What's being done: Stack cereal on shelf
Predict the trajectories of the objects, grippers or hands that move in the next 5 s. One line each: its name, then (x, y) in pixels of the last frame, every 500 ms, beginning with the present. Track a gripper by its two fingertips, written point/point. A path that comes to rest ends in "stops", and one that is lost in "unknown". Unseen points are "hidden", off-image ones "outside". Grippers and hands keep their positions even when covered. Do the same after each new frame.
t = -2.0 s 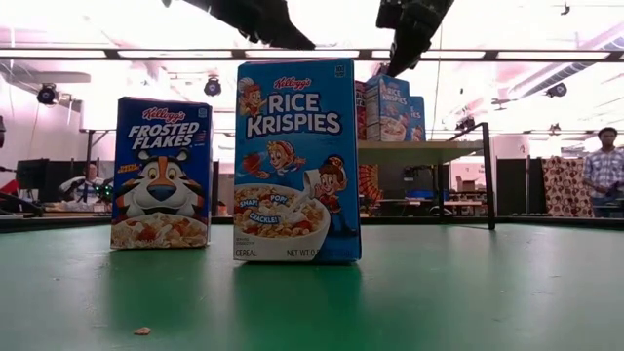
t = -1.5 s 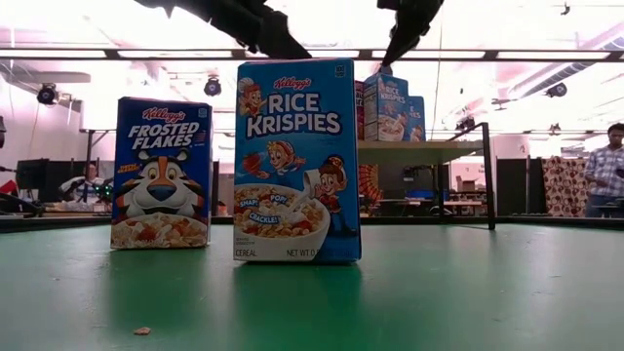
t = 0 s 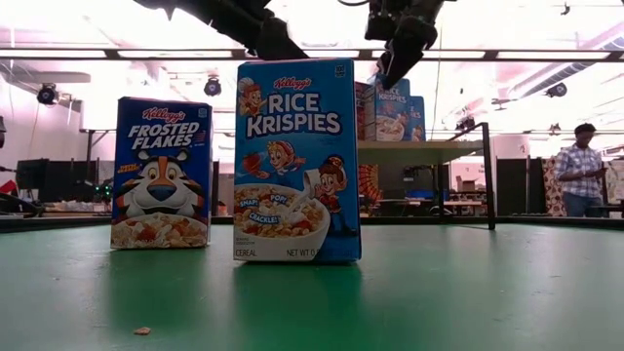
blue Rice Krispies box: (387, 108) (407, 106) (415, 107) stops
robot's right gripper: (386, 89)/(380, 95) (398, 87)/(394, 92) (407, 88)/(405, 91) (407, 91)/(405, 94) (404, 95)/(401, 98) (405, 93)/(403, 95) (409, 93)/(406, 96) (409, 93)/(406, 96) (409, 92)/(406, 96) (404, 62)/(403, 68) (430, 90)/(430, 90)

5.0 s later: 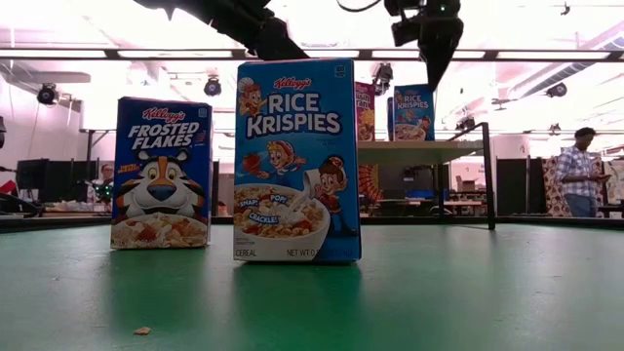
robot's left gripper: (305, 56)/(309, 59) (310, 54)/(312, 56) (323, 61)/(325, 63) (333, 74)/(334, 74) (333, 77)/(333, 77) (332, 79)/(332, 79) (328, 83)/(328, 83) (334, 90)/(334, 90) stops
robot's right gripper: (430, 90)/(430, 90) (429, 91)/(429, 92) (393, 70)/(393, 70) (374, 70)/(374, 70) (373, 89)/(373, 89) (375, 90)/(375, 91) (378, 92)/(378, 92) (378, 92)/(378, 92) (376, 88)/(376, 88) (377, 78)/(377, 78) (379, 77)/(379, 77)

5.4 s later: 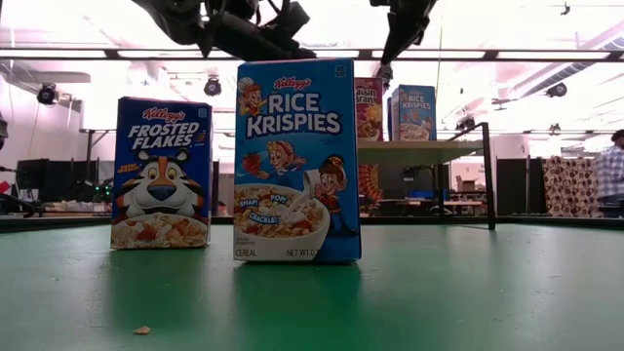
dark blue Frosted Flakes box: (162, 174) (162, 174) (162, 174) (162, 174) (162, 174) (162, 174) (162, 174) (161, 171) (244, 86) (271, 74) (277, 88)
robot's left gripper: (329, 80)/(329, 80) (321, 74)/(321, 74) (289, 83)/(289, 83) (284, 55)/(284, 54) (223, 64)/(216, 33) (174, 107)/(160, 86) (160, 140)/(144, 125) (164, 129)/(154, 120) (232, 58)/(224, 43) (263, 49)/(260, 42) (274, 63)/(273, 61)
robot's right gripper: (383, 65)/(383, 65) (375, 91)/(375, 91) (368, 84)/(368, 84) (389, 45)/(389, 45) (414, 36)/(414, 36) (414, 36)/(414, 36) (414, 36)/(414, 36) (415, 37)/(414, 37) (418, 45)/(418, 46) stops

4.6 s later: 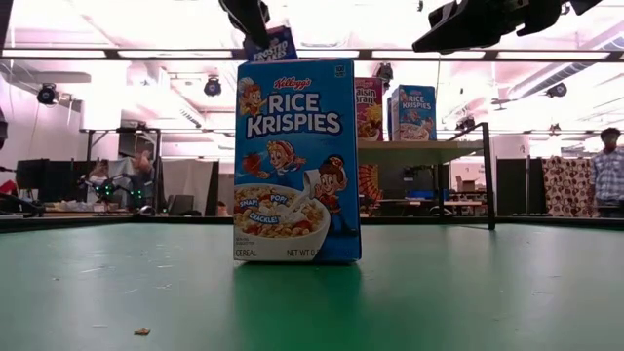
dark blue Frosted Flakes box: (276, 72) (278, 92) hidden hidden hidden hidden hidden hidden hidden hidden hidden
robot's left gripper: (268, 51)/(265, 46) (276, 70)/(275, 67) (280, 89)/(279, 87) (283, 88)/(283, 86) (285, 59)/(287, 55) (308, 49)/(309, 45) (302, 98)/(303, 99) (296, 99)/(297, 99) (288, 101)/(289, 102) (314, 85)/(314, 84) (308, 38)/(309, 39)

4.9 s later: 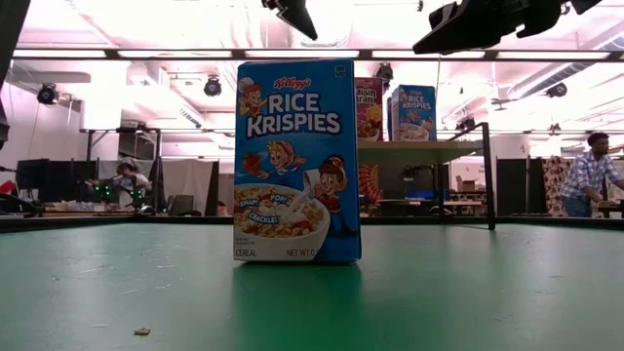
robot's left gripper: (315, 37)/(316, 38) (270, 79)/(271, 80) (265, 84)/(266, 85) (300, 81)/(301, 81) (296, 96)/(297, 96) (294, 100)/(295, 100) (292, 99)/(293, 99) (295, 90)/(296, 90) (313, 41)/(314, 40) outside outside
robot's right gripper: (419, 47)/(419, 47) (419, 47)/(419, 47) (419, 47)/(419, 47) (418, 46)/(418, 46) (418, 46)/(418, 46) (418, 46)/(418, 46) (418, 46)/(418, 46) (417, 44)/(417, 45) (417, 46)/(417, 46) (433, 31)/(433, 32) outside

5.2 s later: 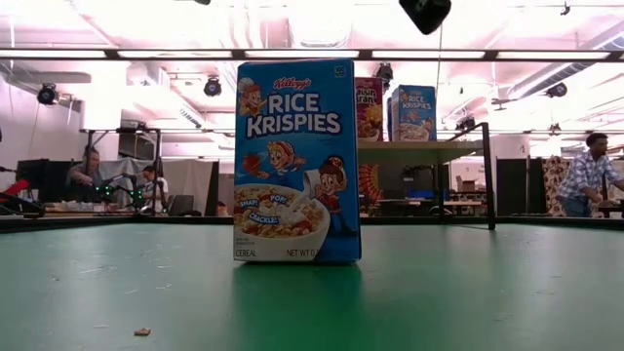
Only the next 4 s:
blue Rice Krispies box: (296, 161) (296, 161) (296, 161) (296, 161) (296, 161) (297, 161) (298, 162) (317, 126) (397, 62)
robot's right gripper: outside outside (376, 25)/(376, 26) (344, 14)/(340, 38) (317, 57)/(314, 103) (317, 81)/(315, 113) (308, 91)/(307, 110) (313, 61)/(310, 78) (398, 5)/(390, 19)

